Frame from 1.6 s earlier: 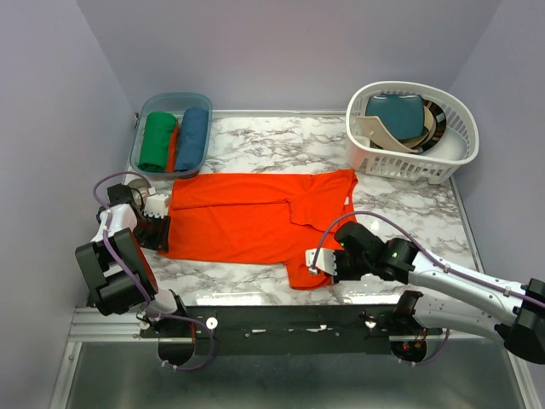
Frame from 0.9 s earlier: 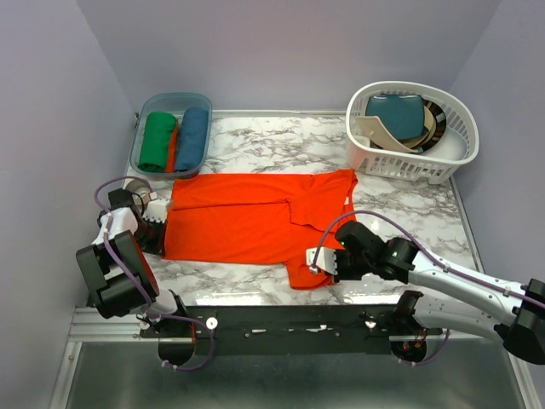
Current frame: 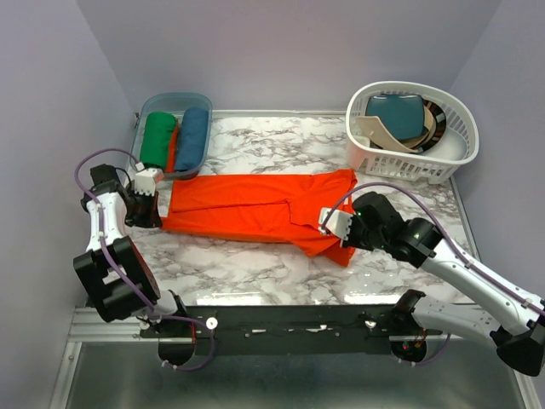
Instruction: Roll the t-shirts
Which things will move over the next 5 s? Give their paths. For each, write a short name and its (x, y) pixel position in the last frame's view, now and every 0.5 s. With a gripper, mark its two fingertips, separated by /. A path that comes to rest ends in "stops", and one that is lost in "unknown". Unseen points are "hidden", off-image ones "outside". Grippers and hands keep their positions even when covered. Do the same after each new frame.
robot's left gripper: (161, 223)/(161, 223) (162, 212)/(162, 212) (166, 210)/(166, 210) (166, 209)/(166, 209) (167, 206)/(167, 206) (164, 205)/(167, 205) (162, 205)/(168, 206) (171, 220)/(175, 221) (167, 230)/(171, 231) (175, 218)/(178, 219) (180, 223)/(183, 224)
robot's right gripper: (353, 231)/(353, 231) (346, 198)/(346, 198) (344, 183)/(344, 183) (340, 178)/(340, 178) (335, 174)/(335, 174) (333, 174)/(333, 174) (331, 172)/(331, 172) (331, 171)/(331, 171) (334, 166)/(336, 155) (360, 204)/(364, 193) (353, 225)/(357, 213)

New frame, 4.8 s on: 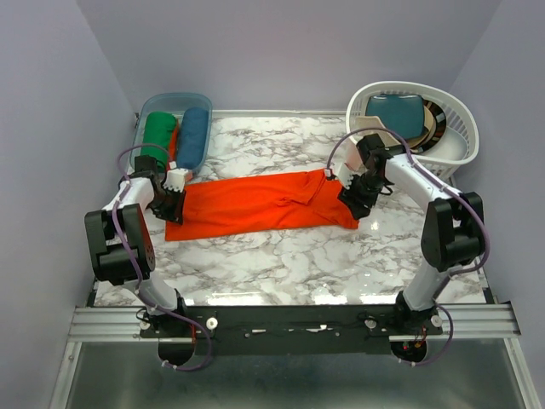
robot's left gripper: (179, 221)/(182, 222) (181, 223)/(184, 224) (181, 223)/(183, 224) (178, 231)/(179, 231) (175, 242)/(177, 244) (180, 223)/(182, 225) stops
robot's right gripper: (355, 219)/(359, 207) (352, 229)/(356, 217) (354, 225)/(354, 225) (368, 243)/(368, 242) (380, 250)/(380, 244) (350, 211)/(351, 202) (332, 205)/(333, 198) (322, 211)/(321, 209) (318, 226)/(318, 225) (293, 193)/(293, 190) (309, 213)/(310, 210)

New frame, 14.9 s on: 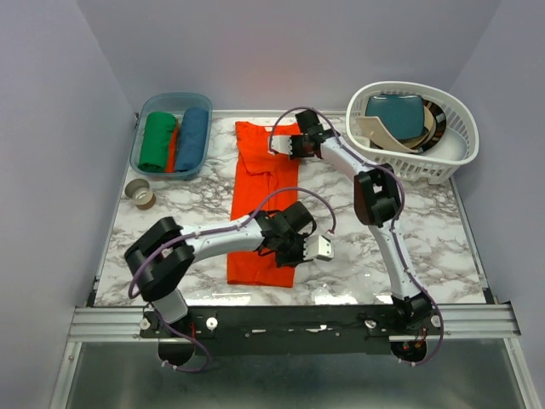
orange t-shirt: (265, 203) (265, 203) (265, 203) (265, 203) (265, 203) (265, 203) (265, 203) (265, 203) (268, 202) (268, 197) (268, 190)
robot's left gripper: (295, 265)/(295, 266) (259, 190)/(272, 205) (218, 234)/(236, 232) (223, 272)/(237, 265) (224, 277)/(235, 271) (229, 278)/(233, 276) (231, 277)/(232, 276) (233, 275)/(233, 275) (240, 271)/(240, 271) (239, 266)/(239, 266) (237, 251)/(237, 251)
robot's right gripper: (300, 149)/(300, 149) (320, 133)/(333, 116) (310, 233)/(322, 230) (293, 268)/(306, 273) (293, 280)/(307, 286) (286, 283)/(300, 288) (282, 283)/(292, 287) (289, 285)/(289, 286) (302, 280)/(302, 280) (302, 268)/(302, 268) (300, 247)/(300, 247)

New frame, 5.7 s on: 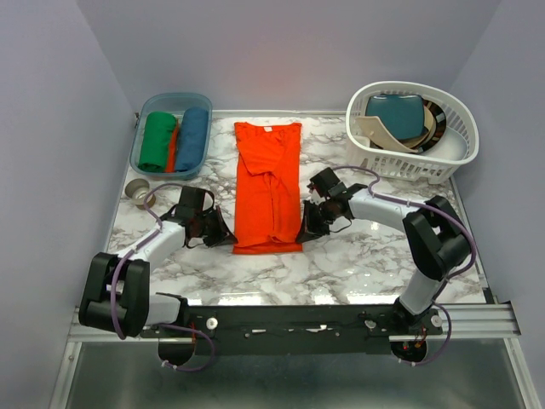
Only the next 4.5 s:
robot's left gripper: (236, 239)/(236, 239) (235, 238)/(237, 236) (233, 233)/(240, 231) (233, 227)/(233, 227) (236, 246)/(236, 246) (242, 221)/(242, 221) (240, 226)/(240, 226) (253, 236)/(253, 236) (260, 220)/(260, 220) (247, 205)/(256, 215)
robot's right gripper: (298, 241)/(298, 241) (298, 241)/(298, 241) (295, 232)/(306, 232) (286, 248)/(287, 245) (281, 241)/(282, 239) (285, 211)/(286, 209) (284, 229)/(284, 228) (285, 236)/(285, 235) (285, 219)/(285, 219) (300, 219)/(303, 205)

